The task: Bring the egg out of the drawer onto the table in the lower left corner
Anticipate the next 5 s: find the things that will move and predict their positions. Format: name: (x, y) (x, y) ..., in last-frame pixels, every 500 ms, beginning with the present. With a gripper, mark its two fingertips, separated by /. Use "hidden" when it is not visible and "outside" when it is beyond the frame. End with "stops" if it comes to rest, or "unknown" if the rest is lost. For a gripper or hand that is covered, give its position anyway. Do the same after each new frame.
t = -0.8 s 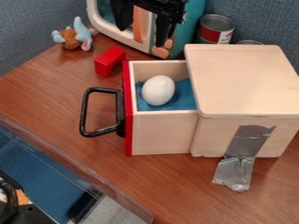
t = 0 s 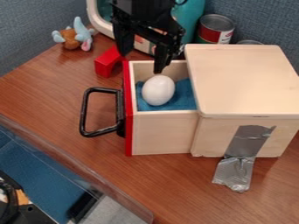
white egg: (158, 90) (158, 90) (158, 90) (157, 91) (156, 91) (156, 93) (156, 92) (155, 87) (155, 79) (154, 72) (128, 25)
wooden drawer with red front: (154, 108) (154, 108) (154, 108) (153, 109) (152, 109) (152, 109) (152, 109) (151, 109) (149, 109) (147, 109) (146, 109)
black robot gripper: (124, 55)/(157, 72) (128, 63)/(159, 80) (132, 70)/(161, 87) (136, 78)/(162, 93) (140, 87)/(162, 98) (144, 79)/(156, 84) (142, 74)/(157, 80) (138, 75)/(161, 85) (138, 73)/(162, 82) (138, 70)/(164, 79) (112, 24)/(140, 30)

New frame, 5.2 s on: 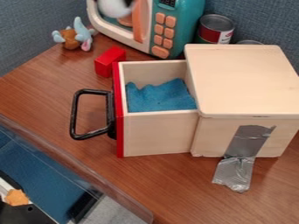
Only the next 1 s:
white egg: (116, 3) (58, 23) (34, 55)
black robot gripper: (99, 1)/(128, 7) (40, 26)/(71, 28) (18, 59)/(49, 61)

